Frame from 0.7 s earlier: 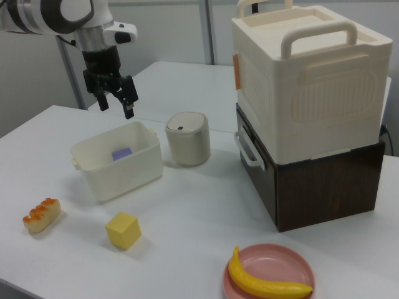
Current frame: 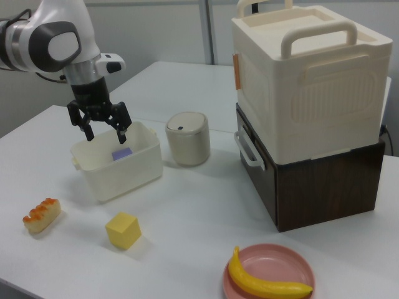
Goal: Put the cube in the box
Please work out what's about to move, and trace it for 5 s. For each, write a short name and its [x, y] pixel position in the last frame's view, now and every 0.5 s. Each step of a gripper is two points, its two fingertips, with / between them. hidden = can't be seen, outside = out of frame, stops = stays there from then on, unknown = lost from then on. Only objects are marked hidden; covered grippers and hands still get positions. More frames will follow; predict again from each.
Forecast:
yellow cube: [123, 230] [123, 230] [123, 230] [123, 230] [123, 230] [123, 230] [123, 230] [123, 230] [128, 218] [136, 192] [130, 175]
gripper: [124, 143]/[95, 141] [115, 153]/[87, 148] [126, 170]/[100, 162] [123, 203]/[98, 194] [129, 214]/[105, 204] [134, 221]/[109, 212] [135, 224]/[111, 216] [135, 231]/[111, 222] [135, 231]/[119, 226] [145, 198]/[130, 194] [154, 157]/[139, 156]

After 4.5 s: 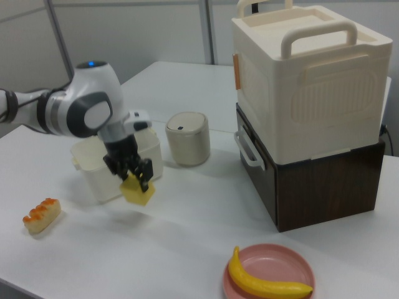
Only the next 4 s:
yellow cube: [137, 189] [129, 173] [120, 156] [112, 140] hidden hidden hidden hidden hidden
gripper: [147, 193]/[131, 190] [153, 154]/[138, 153] [131, 131]/[115, 132] [123, 139]/[105, 140] [126, 138]/[102, 136] [130, 127]/[109, 124] [138, 123]/[118, 116] [142, 120]/[120, 111] [142, 120]/[119, 112]

